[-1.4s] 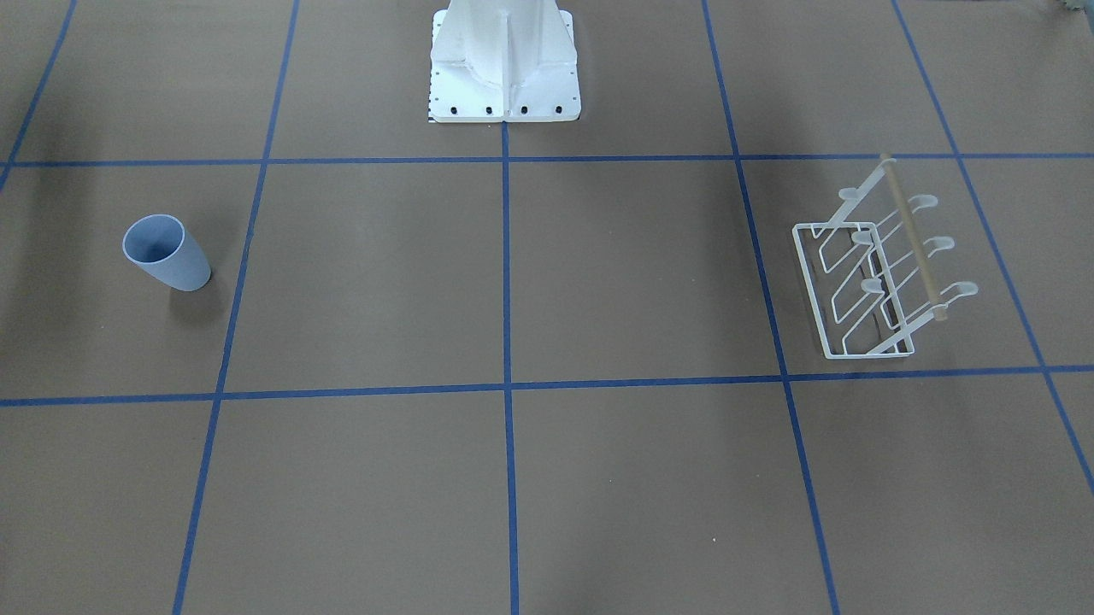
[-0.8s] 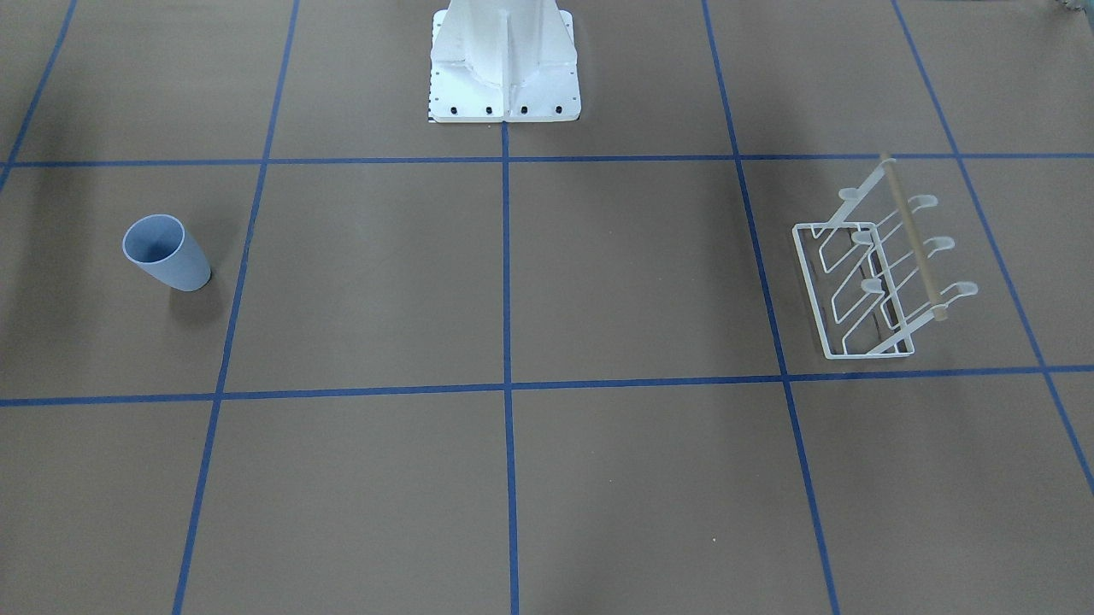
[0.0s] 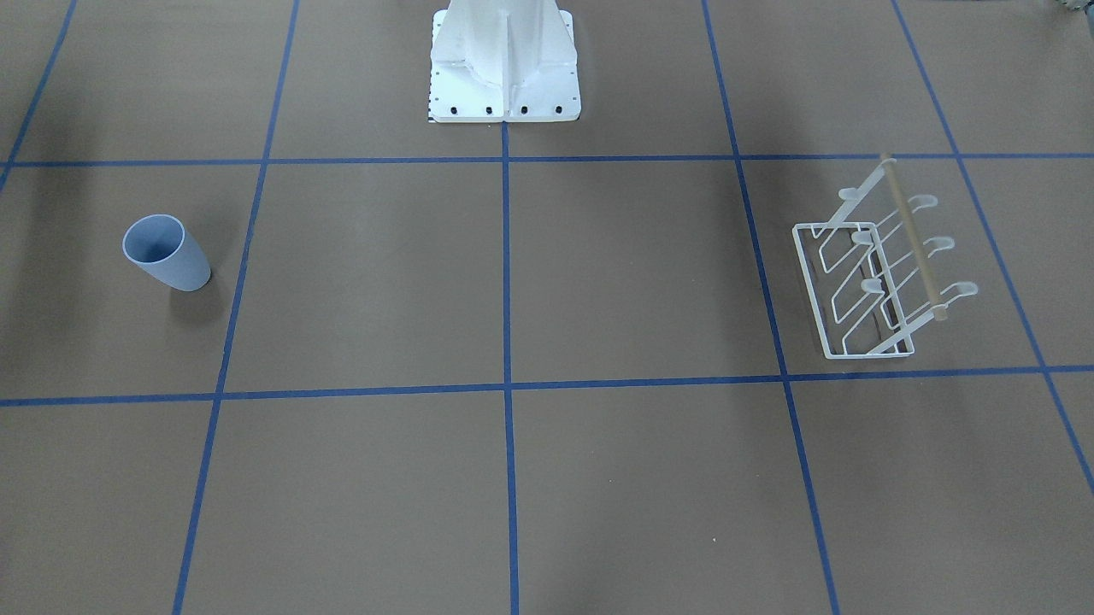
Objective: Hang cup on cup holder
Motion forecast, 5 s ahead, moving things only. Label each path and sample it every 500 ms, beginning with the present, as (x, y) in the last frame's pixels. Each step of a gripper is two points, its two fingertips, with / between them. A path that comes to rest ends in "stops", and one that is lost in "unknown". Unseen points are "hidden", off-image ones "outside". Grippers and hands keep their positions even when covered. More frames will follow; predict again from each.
light blue cup: (166, 253) (166, 253) (166, 253) (166, 253) (166, 253) (166, 253) (167, 250) (168, 246) (169, 237) (174, 226) (194, 232)
robot's left gripper: outside outside outside/(1078, 217) outside/(1065, 220) outside/(1064, 220) outside/(1065, 222) outside/(1065, 222) outside/(1064, 221) outside/(1065, 226) outside/(1046, 246) (1024, 278)/(962, 262)
robot's right gripper: outside outside outside (67, 245)/(2, 258) (123, 250)/(61, 260) (139, 245)/(78, 256) (146, 245)/(97, 254) (128, 248)/(125, 248) (114, 233)/(112, 234) (131, 226)/(129, 227) (151, 231)/(149, 232)

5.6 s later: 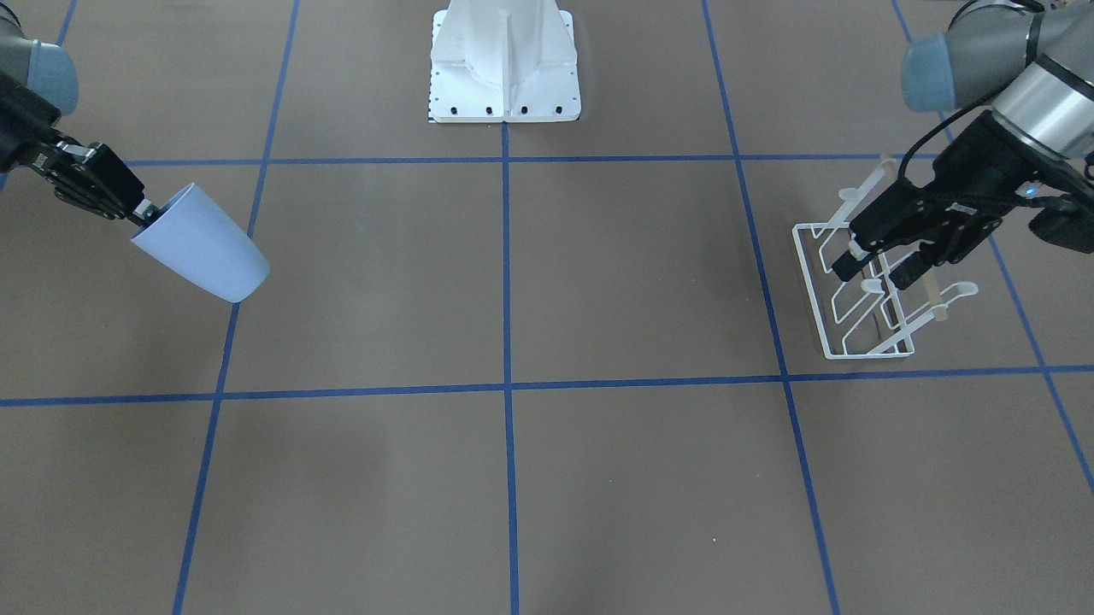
light blue cup: (202, 243) (277, 195) (352, 148) (414, 96) (460, 41) (481, 14) (490, 5) (496, 0) hidden hidden hidden
robot's left gripper: (892, 285)/(838, 275) (777, 255)/(732, 241) (683, 210)/(643, 191) (632, 156)/(600, 124) (584, 103)/(570, 59) (561, 66)/(555, 23) (552, 26)/outside (542, 8)/outside outside outside outside
robot's right gripper: (161, 237)/(160, 238) (218, 210)/(217, 211) (313, 154)/(312, 156) (380, 98)/(379, 99) (418, 46)/(418, 48) (443, 8)/(443, 10) outside outside outside outside outside

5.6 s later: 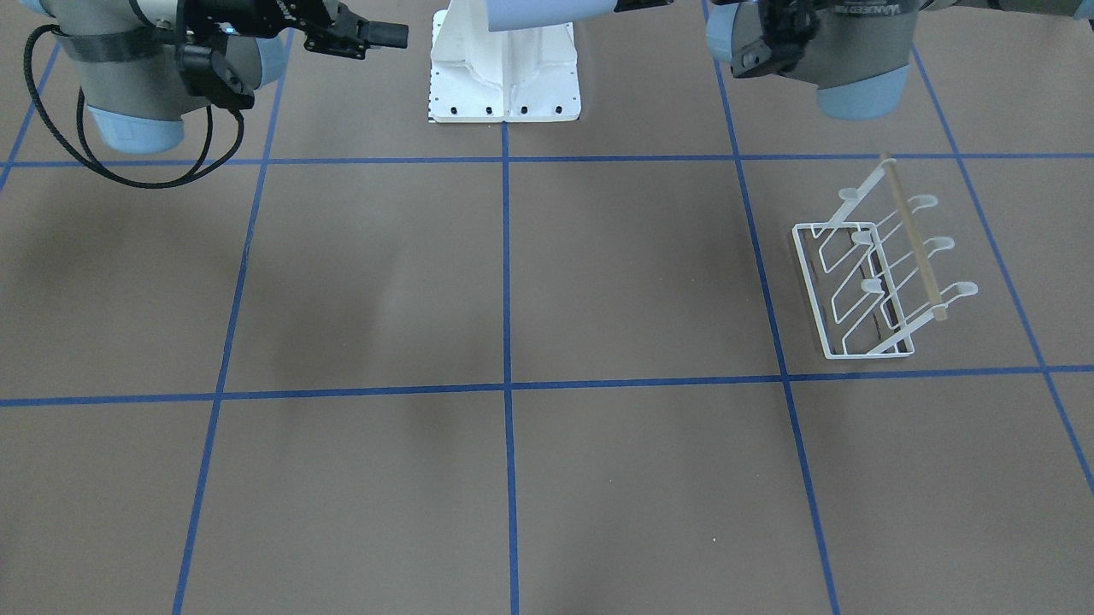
light blue cup: (549, 2) (655, 96) (762, 190) (838, 220) (864, 232) (890, 243) (904, 257) (900, 276) (896, 282) (890, 282) (874, 290)
robot's left gripper: outside (636, 130)/(624, 96) (784, 201)/(749, 184) (927, 194)/(864, 196) (944, 205)/(881, 211) (936, 224)/(877, 229) (948, 242)/(891, 247) (943, 263)/(887, 269) (935, 273)/(880, 279) (928, 272)/(874, 278) (919, 279)/(866, 285)
robot's right gripper: outside/(404, 35) (291, 99)/(296, 155) (131, 214)/(114, 260) (4, 292)/outside outside outside outside outside outside stops

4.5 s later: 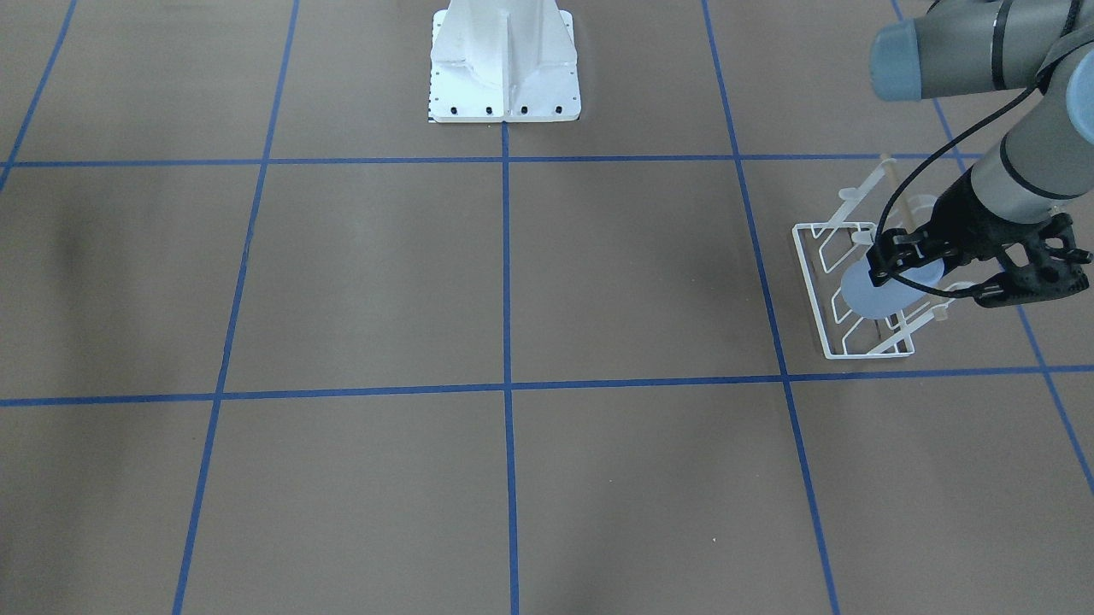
light blue cup: (891, 282) (874, 290) (858, 299) (845, 306) stops
robot's left gripper: (928, 272)/(874, 278) (919, 279)/(866, 285) (913, 286)/(861, 291) (921, 277)/(853, 280) (1001, 259)/(928, 251) outside outside outside stops

